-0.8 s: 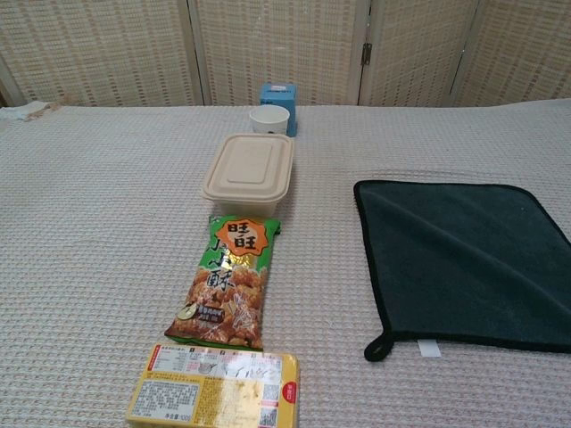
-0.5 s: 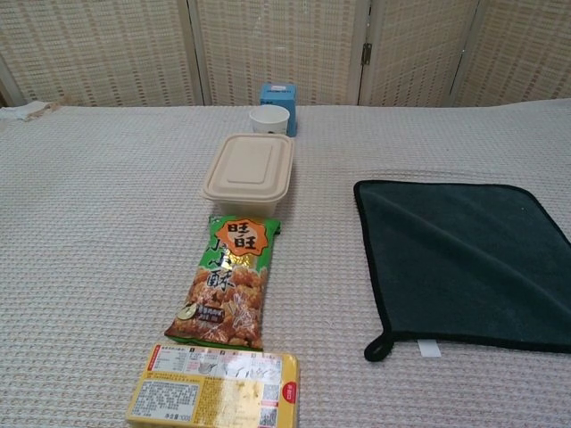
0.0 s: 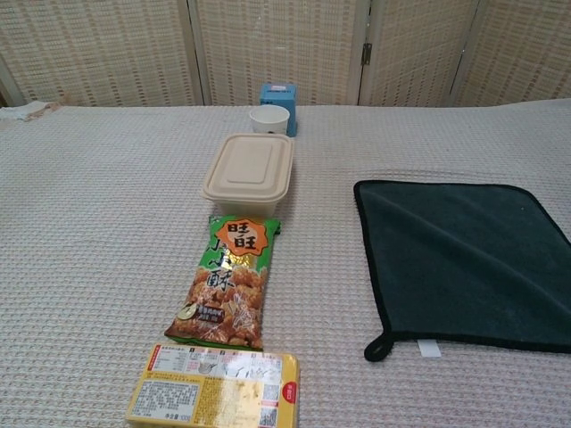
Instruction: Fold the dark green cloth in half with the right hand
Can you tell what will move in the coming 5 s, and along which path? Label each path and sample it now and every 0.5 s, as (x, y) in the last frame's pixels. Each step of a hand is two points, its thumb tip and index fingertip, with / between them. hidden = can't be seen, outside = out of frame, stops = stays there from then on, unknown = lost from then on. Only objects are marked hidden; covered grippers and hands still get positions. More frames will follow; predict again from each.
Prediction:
dark green and yellow cloth: (477, 265) (477, 265) (477, 265) (477, 265) (477, 264) (477, 262) (479, 262) (485, 277) (489, 285) (491, 291) (491, 292)
right robot hand: outside (467, 166)/(451, 148) (457, 179)/(443, 165) (449, 190)/(438, 180) (450, 190)/(446, 185) (452, 188)/(449, 184) (470, 195)/(466, 188) (501, 239)/(495, 229) (506, 279)/(499, 269) (530, 313)/(520, 302) (553, 312)/(501, 269)

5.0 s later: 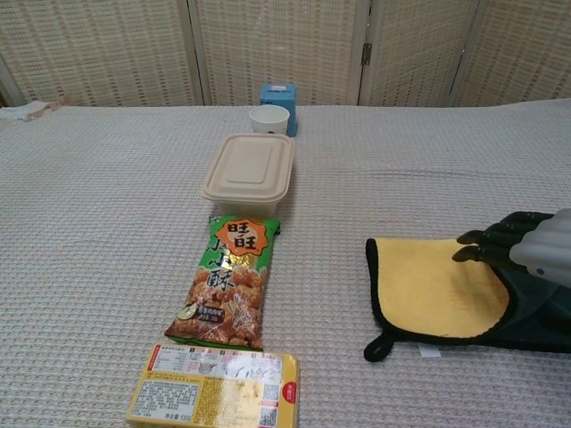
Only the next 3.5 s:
right robot hand: (553, 312)/(501, 269) (551, 265)/(503, 236) (516, 248)/(481, 232) (507, 248)/(487, 240) (537, 253)/(518, 247) (565, 301)/(562, 289) outside outside

